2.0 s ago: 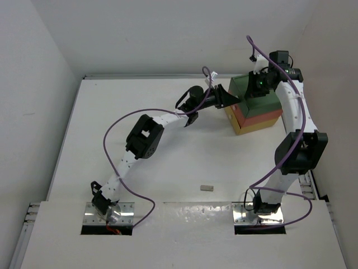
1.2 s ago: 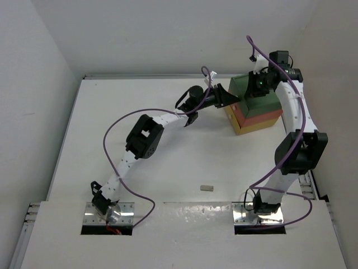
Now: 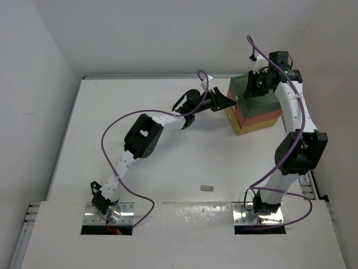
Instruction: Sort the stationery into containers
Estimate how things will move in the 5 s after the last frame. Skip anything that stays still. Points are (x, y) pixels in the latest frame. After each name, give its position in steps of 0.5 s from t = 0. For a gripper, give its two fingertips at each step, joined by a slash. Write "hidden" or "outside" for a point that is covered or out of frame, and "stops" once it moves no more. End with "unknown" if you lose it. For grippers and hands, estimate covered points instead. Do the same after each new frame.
green drawer: (255, 95) (255, 95) (255, 95) (255, 95) (255, 95) (255, 95) (254, 95) (243, 98) (233, 101) stops
robot's left gripper: (232, 103)/(236, 102) (234, 97)/(238, 96) (236, 92)/(240, 91) (236, 95)/(240, 94) (236, 95)/(240, 95) (236, 97)/(240, 97) (236, 98)/(238, 98) (226, 102)/(228, 101) (215, 106)/(217, 106) (204, 109)/(214, 109) (151, 99)/(165, 101)
robot's right gripper: (244, 95)/(244, 95) (244, 95)/(244, 95) (244, 95)/(244, 95) (244, 95)/(244, 95) (244, 95)/(244, 95) (244, 95)/(244, 95) (244, 95)/(244, 95) (244, 96)/(244, 96) (245, 95)/(246, 95) (245, 91)/(248, 91) (212, 122)/(218, 112)

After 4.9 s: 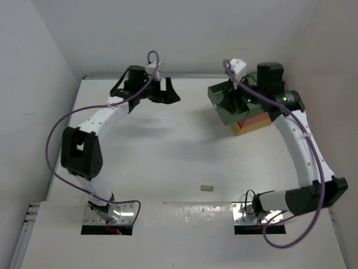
green drawer: (233, 101) (233, 101) (233, 101) (233, 101) (233, 101) (233, 101) (233, 101) (233, 101) (233, 101) (242, 99) (252, 96)
small grey eraser: (207, 188) (207, 188) (207, 188) hidden hidden (214, 90) hidden (225, 99) hidden hidden hidden
robot's left gripper: (167, 96)/(180, 98) (121, 107)/(137, 107) (117, 109)/(132, 108) (117, 111)/(132, 109) (117, 109)/(131, 106) (142, 101)/(156, 102) (144, 99)/(158, 100) (143, 94)/(156, 95) stops
robot's right gripper: (220, 104)/(228, 96) (205, 181)/(208, 172) (203, 187)/(206, 175) (206, 191)/(209, 181) (201, 168)/(202, 167) (216, 84)/(217, 83) (221, 96)/(230, 92) (210, 93)/(211, 92) (209, 105)/(209, 105) (217, 102)/(217, 102) (229, 97)/(229, 97)

